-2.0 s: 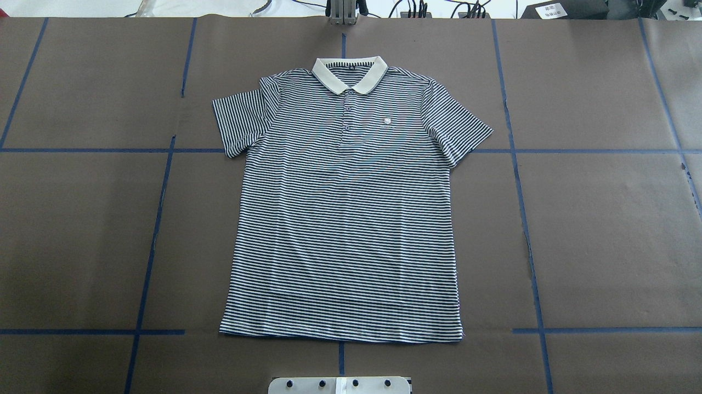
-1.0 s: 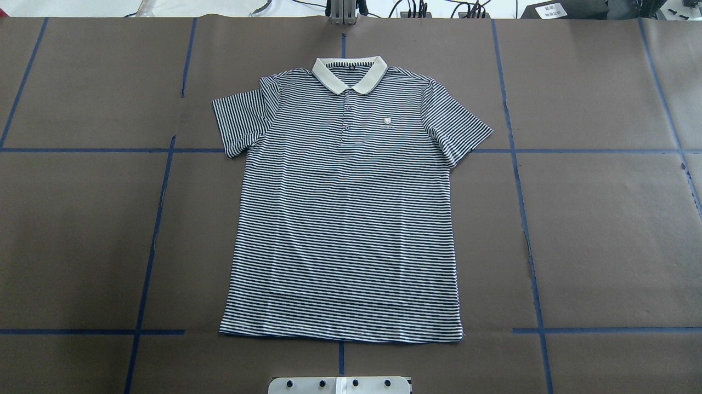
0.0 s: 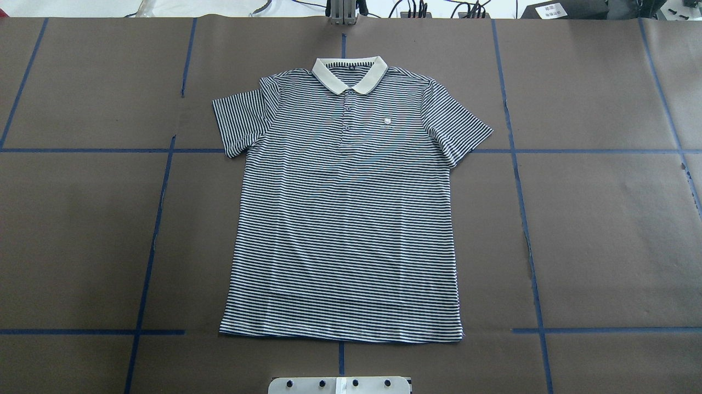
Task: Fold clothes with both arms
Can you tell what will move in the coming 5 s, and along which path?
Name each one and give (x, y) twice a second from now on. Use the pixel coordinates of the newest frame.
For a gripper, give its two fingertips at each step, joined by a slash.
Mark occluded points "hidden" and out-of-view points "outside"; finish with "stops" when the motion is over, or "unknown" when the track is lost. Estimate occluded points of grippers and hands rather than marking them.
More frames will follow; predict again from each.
robot's left gripper: outside outside (44, 54)/(80, 67) (70, 60)/(106, 69) (71, 60)/(108, 69) (70, 60)/(106, 70) (69, 60)/(106, 70) (71, 59)/(107, 68) (71, 59)/(108, 68) (73, 58)/(109, 67) (87, 53)/(124, 61)
robot's right gripper: (686, 100)/outside (578, 81)/(613, 77) (490, 95)/(525, 96) (462, 120)/(496, 121) (464, 125)/(496, 126) (468, 127)/(494, 128) (469, 126)/(482, 127) (466, 120)/(466, 120) (419, 104)/(420, 104) (383, 101)/(384, 101) (373, 100)/(395, 102)

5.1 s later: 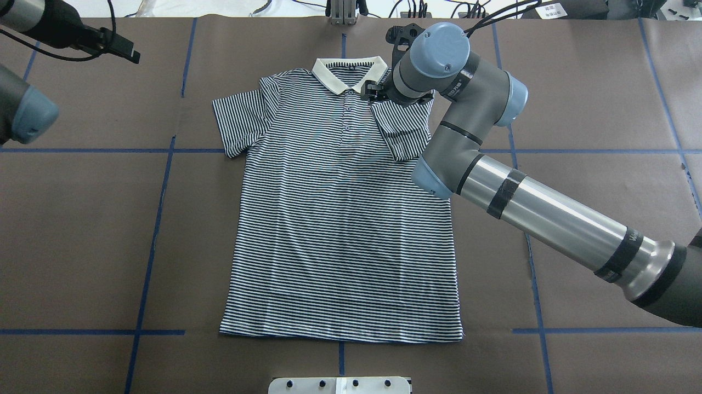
robot's left gripper: (100, 52)/(136, 59) (161, 62)/(196, 60) (193, 83)/(228, 77) (200, 93)/(234, 89) (203, 100)/(236, 97) (204, 100)/(234, 98) (207, 99)/(231, 98) (210, 101)/(228, 100) (215, 100)/(227, 99) (224, 98)/(225, 98) (257, 86)/(257, 86)
robot's right gripper: (372, 101)/(400, 103) (385, 110)/(425, 112) (399, 118)/(440, 119) (397, 116)/(439, 117) (396, 114)/(438, 115) (395, 113)/(436, 114) (394, 112)/(436, 114) (395, 113)/(436, 114) (396, 114)/(438, 115) stops

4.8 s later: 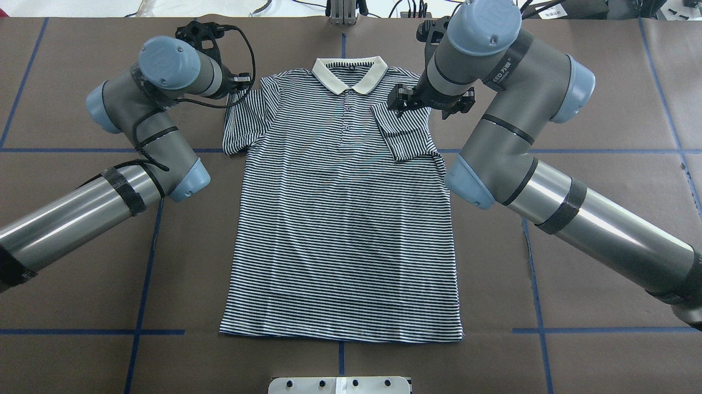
robot's left gripper: (238, 89)/(238, 89) (298, 89)/(299, 89) (320, 90)/(321, 90) (319, 91)/(328, 87) (274, 105)/(308, 97) (258, 124)/(291, 116) (260, 130)/(287, 123) (266, 128)/(289, 122) (272, 129)/(295, 123) (292, 145)/(316, 140) (286, 157)/(312, 152)
robot's right gripper: (399, 114)/(440, 115) (409, 119)/(449, 121) (415, 121)/(455, 122) (415, 120)/(455, 122) (414, 120)/(454, 122) (414, 120)/(453, 122) (412, 119)/(452, 121) (412, 119)/(451, 120) (413, 119)/(453, 120) (416, 118)/(456, 120) (416, 125)/(455, 127)

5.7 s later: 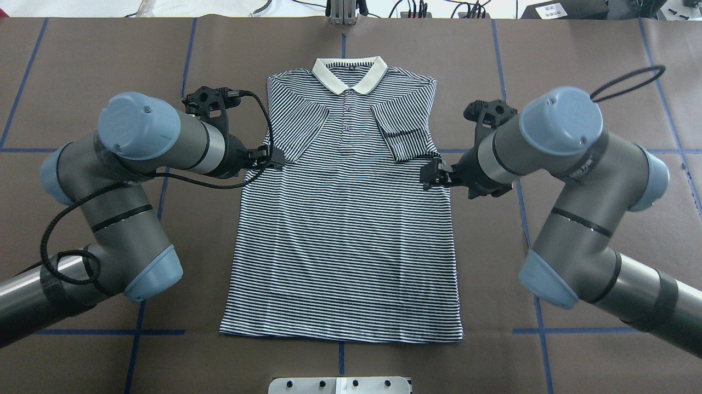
robot's left gripper: (226, 174)/(267, 169) (213, 177)/(255, 171) (214, 177)/(256, 172) (215, 177)/(256, 172) (216, 177)/(258, 171) (217, 176)/(259, 171) (218, 176)/(260, 170) (212, 195)/(252, 184) (198, 272)/(240, 254) (207, 326)/(246, 307) (210, 332)/(245, 316)
robot's right gripper: (427, 224)/(468, 231) (427, 306)/(469, 315) (436, 320)/(479, 329) (434, 324)/(476, 333) (436, 325)/(477, 334) (441, 326)/(469, 332) (453, 328)/(453, 329) (449, 325)/(450, 325) (447, 320)/(448, 320) stops

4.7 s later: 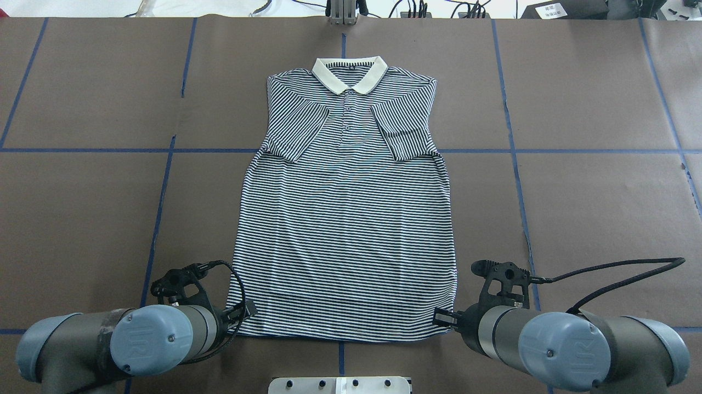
striped polo shirt: (346, 209) (346, 209) (346, 209) (346, 220) (343, 240) (337, 246) (334, 215) (332, 194) (331, 188) (330, 183) (329, 181)
robot's left gripper: (208, 331)/(246, 312) (213, 331)/(242, 317) (228, 325)/(230, 323) (234, 324)/(235, 324) (228, 383)/(229, 383) (218, 393)/(220, 393) (223, 265)/(225, 265) (219, 190)/(220, 190) (215, 150)/(217, 150) (214, 138)/(215, 138) (220, 136)/(221, 136)
robot's right gripper: (447, 317)/(447, 317) (446, 317)/(447, 317) (447, 316)/(447, 316) (449, 316)/(450, 316) (469, 339)/(470, 339) (474, 339)/(475, 339) (432, 220)/(433, 221) (421, 145)/(422, 146) (420, 116)/(421, 116) (420, 103)/(421, 103) (415, 99)/(415, 99)

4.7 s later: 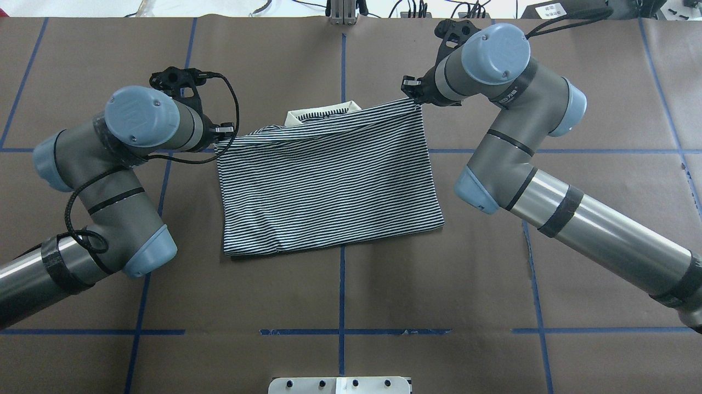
striped polo shirt: (329, 181) (329, 181) (329, 183) (329, 183) (329, 183) (329, 183) (331, 184) (335, 187) (349, 200) (382, 234) (396, 256)
robot's left gripper: (215, 138)/(216, 138) (221, 136)/(223, 135) (211, 136)/(235, 133) (205, 134)/(246, 128) (210, 131)/(251, 126) (211, 131)/(253, 125) (210, 131)/(252, 125) (212, 131)/(254, 125) (214, 129)/(257, 123) (217, 131)/(260, 125) (227, 154)/(269, 147)
robot's right gripper: (417, 100)/(418, 100) (414, 99)/(415, 100) (405, 100)/(422, 105) (410, 122)/(447, 132) (428, 187)/(465, 196) (420, 212)/(455, 219) (422, 219)/(443, 222) (430, 223)/(431, 224) (462, 248)/(463, 248) (487, 331)/(488, 331) (470, 339)/(487, 341)

